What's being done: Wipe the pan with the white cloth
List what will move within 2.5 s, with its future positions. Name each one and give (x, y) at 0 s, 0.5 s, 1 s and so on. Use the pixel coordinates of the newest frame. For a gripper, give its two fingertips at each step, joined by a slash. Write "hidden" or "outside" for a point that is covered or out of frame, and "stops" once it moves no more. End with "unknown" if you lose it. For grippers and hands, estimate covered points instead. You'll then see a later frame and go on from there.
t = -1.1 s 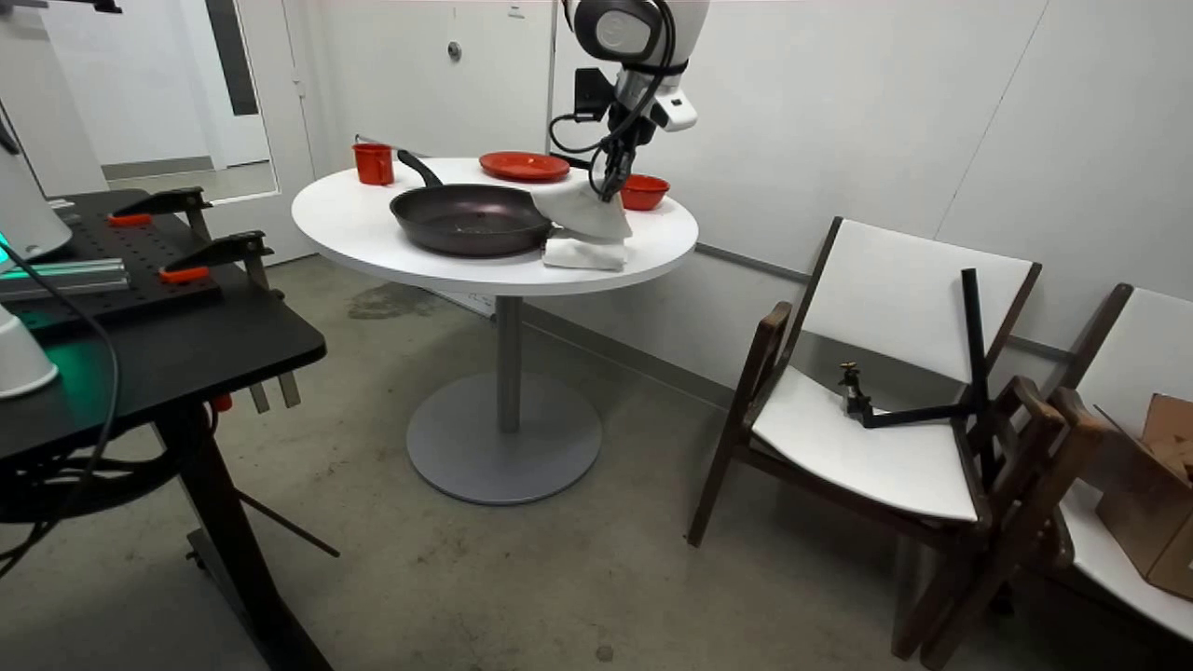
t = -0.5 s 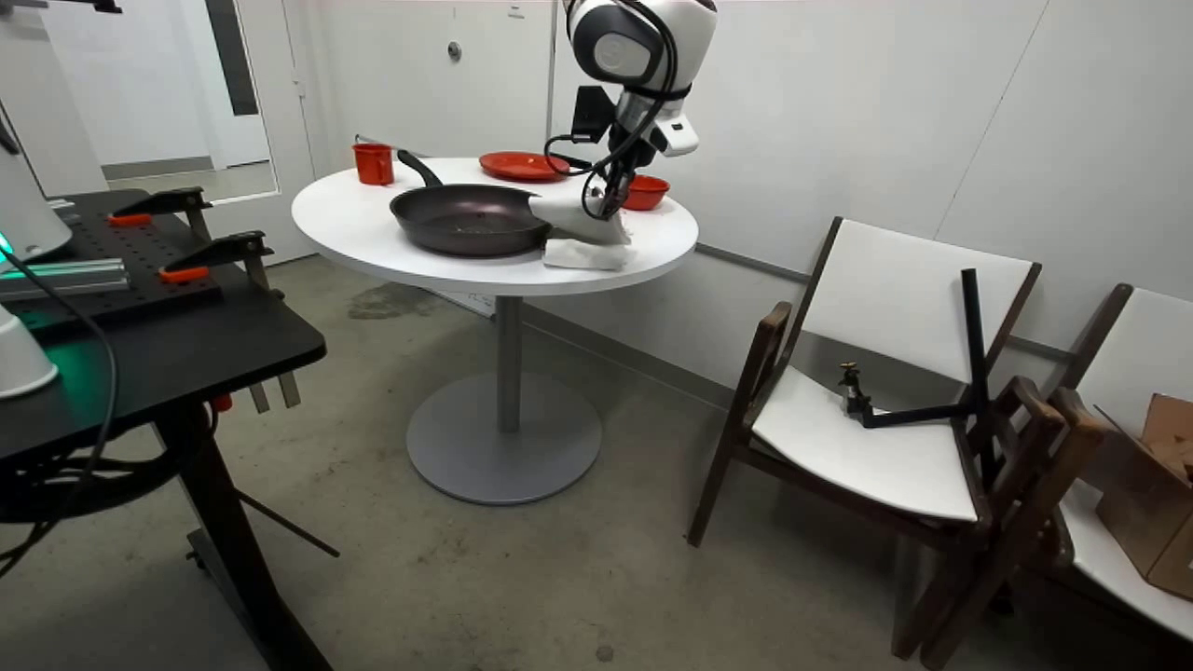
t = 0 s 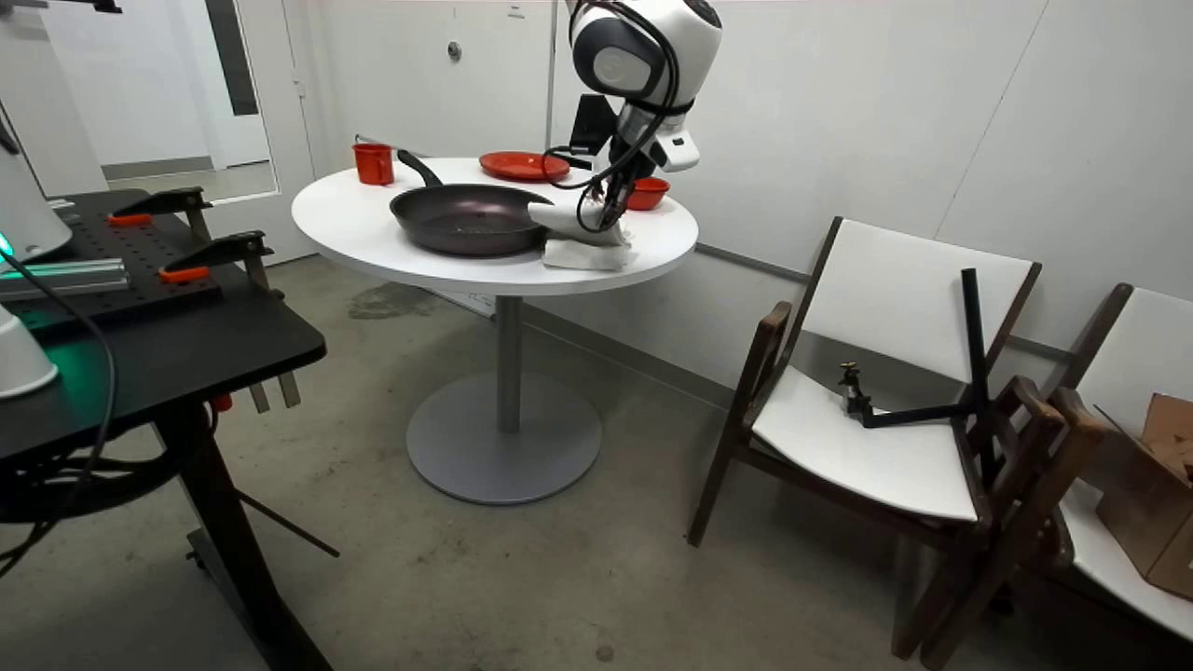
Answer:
gripper: (602, 232)/(603, 226) (601, 236)/(603, 220) (603, 238)/(607, 208) (620, 219)/(622, 188) (614, 161)/(610, 137) (586, 123)/(574, 113)

